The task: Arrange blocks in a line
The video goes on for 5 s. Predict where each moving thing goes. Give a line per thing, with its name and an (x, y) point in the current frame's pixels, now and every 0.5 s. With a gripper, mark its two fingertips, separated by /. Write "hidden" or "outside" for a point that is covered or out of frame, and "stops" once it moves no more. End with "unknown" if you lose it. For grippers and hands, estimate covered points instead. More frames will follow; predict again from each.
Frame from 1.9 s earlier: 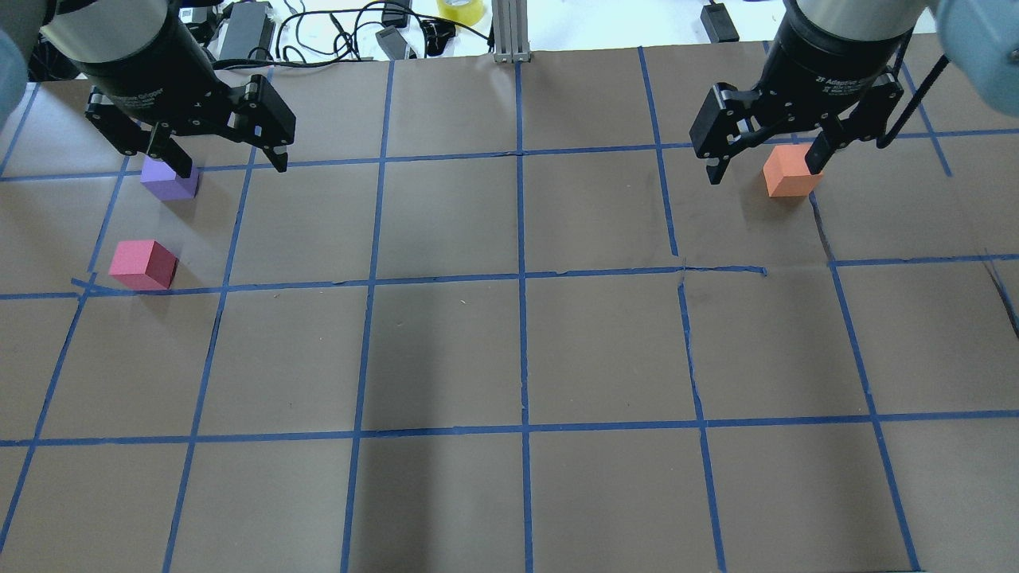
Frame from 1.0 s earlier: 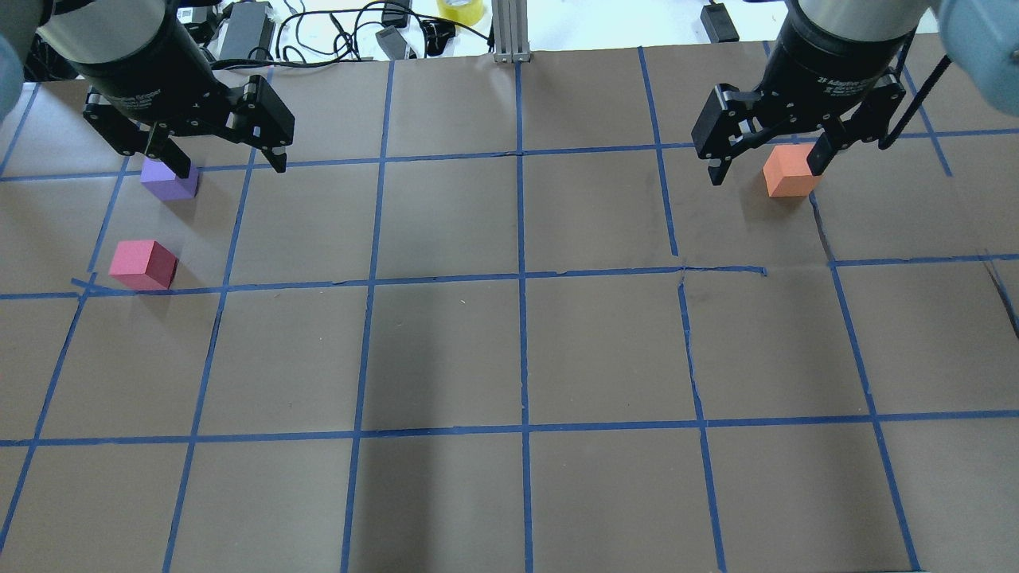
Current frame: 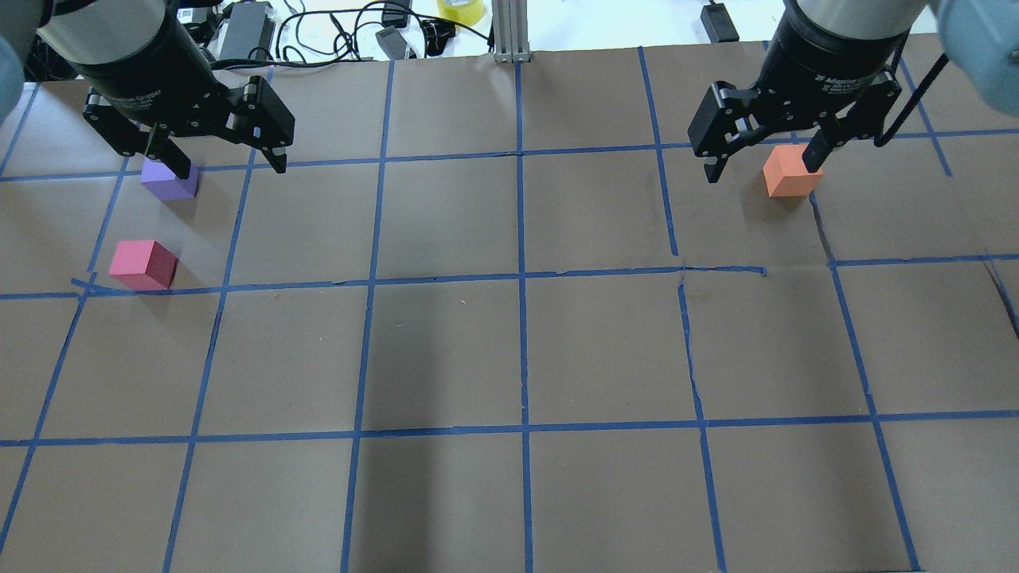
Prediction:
orange block: (791, 170) (791, 170) (791, 170) (791, 170) (791, 170) (791, 170) (791, 170) (794, 170) (781, 161) (668, 165) (565, 185)
robot's right gripper: (714, 175)/(804, 166) (718, 176)/(807, 167) (768, 155)/(849, 146) (793, 137)/(859, 123) (793, 143)/(852, 132) (782, 155)/(837, 146) (775, 164)/(828, 157) (776, 167)/(819, 163) (761, 155)/(796, 152) (656, 154)/(691, 156) (541, 180)/(575, 184)

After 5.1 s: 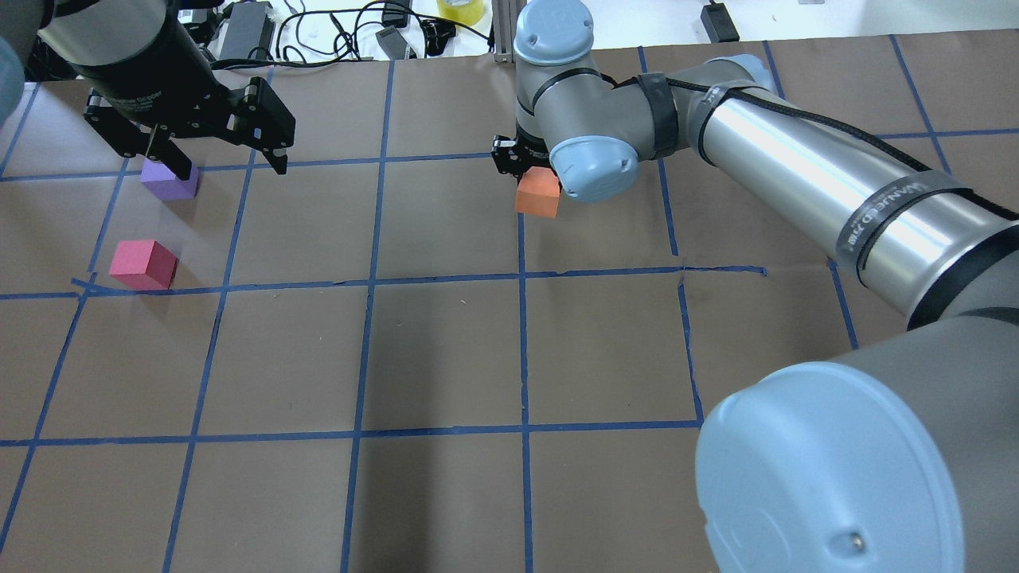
orange block: (538, 191) (497, 200) (444, 204) (412, 212) (398, 223) stops
robot's left gripper: (194, 173)/(281, 167) (194, 174)/(281, 167) (194, 173)/(281, 167) (193, 173)/(280, 166) (193, 173)/(280, 166) (193, 173)/(280, 166) (193, 173)/(280, 166) (193, 173)/(280, 166) (193, 173)/(281, 167) (215, 164)/(298, 158) (284, 135)/(353, 132)
robot's right gripper: (525, 183)/(559, 188) (483, 190)/(516, 198) (427, 194)/(459, 202) (401, 201)/(433, 209) (386, 213)/(418, 220) (368, 206)/(421, 218) (380, 187)/(435, 199) (461, 155)/(521, 157) (603, 149)/(668, 142) (712, 157)/(787, 144) (730, 176)/(813, 162)

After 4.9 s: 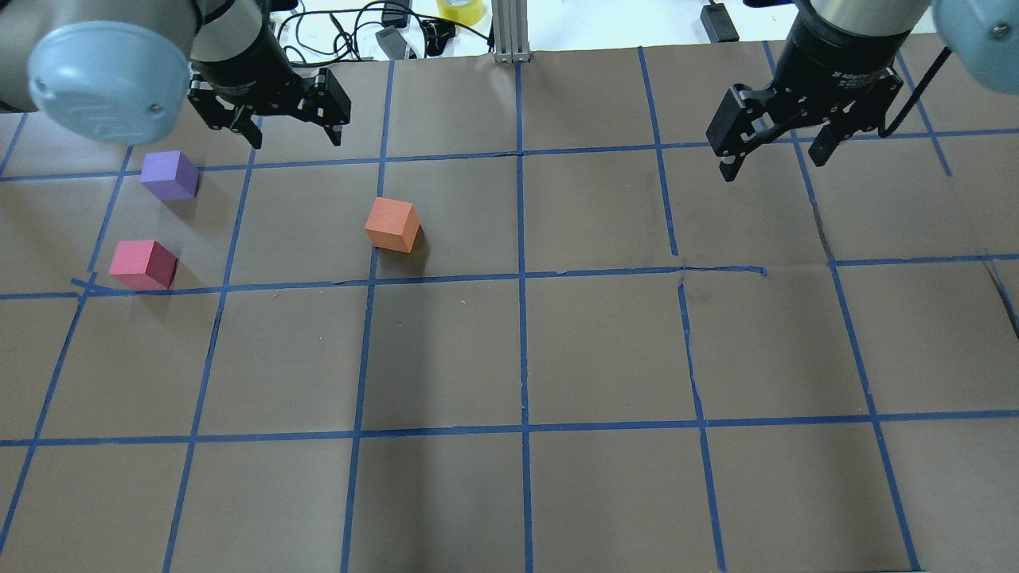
orange block: (392, 224) (392, 224) (392, 224) (392, 224) (392, 224) (392, 224) (393, 224) (393, 224) (369, 190) (301, 165) (206, 170)
robot's left gripper: (263, 145)/(336, 140) (323, 119)/(386, 118) (361, 157)/(417, 161) (363, 197)/(414, 211) (367, 211)/(416, 227) (370, 215)/(419, 230) (375, 219)/(417, 232) (382, 221)/(410, 230) (370, 185)/(400, 193) (285, 164)/(318, 166) (195, 172)/(229, 170)

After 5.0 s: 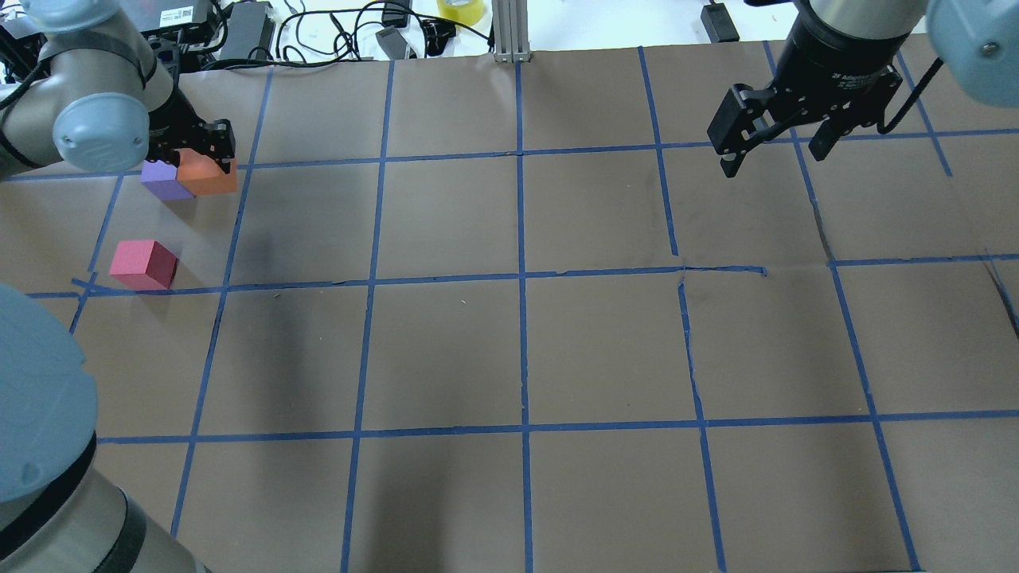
orange block: (207, 170) (160, 179) (142, 184) (140, 186) (142, 188) (146, 194) (155, 205) (158, 211) (156, 217) stops
robot's left gripper: (196, 172)/(230, 170) (142, 183)/(175, 182) (131, 191)/(162, 190) (128, 189)/(159, 188) (130, 191)/(161, 191) (135, 197)/(165, 196) (145, 209)/(174, 208) (148, 214)/(177, 213) (144, 223)/(173, 221) stops
robot's right gripper: (729, 170)/(811, 155) (728, 173)/(809, 158) (729, 173)/(810, 158) (729, 173)/(810, 158) (728, 173)/(809, 158) (726, 173)/(807, 158) (725, 173)/(805, 159) (729, 164)/(810, 149) (729, 166)/(809, 151) (726, 170)/(807, 158) (719, 182)/(803, 177)

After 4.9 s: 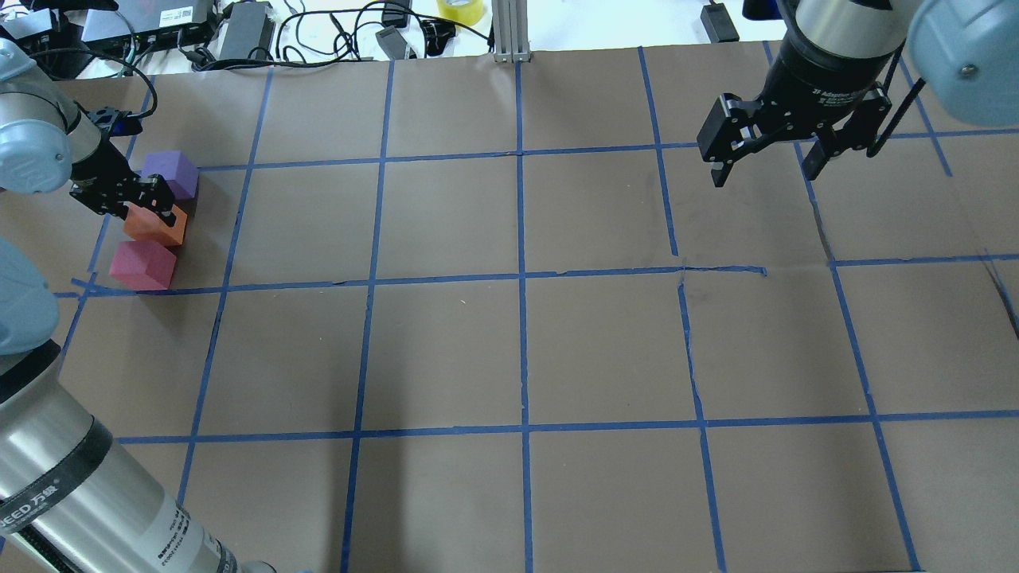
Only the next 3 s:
robot's left gripper: (146, 227)/(175, 225) (127, 213)/(177, 209) (72, 176)/(132, 171) (22, 169)/(97, 163) (166, 137)/(246, 125) (267, 127)/(347, 118) (248, 160)/(334, 151)

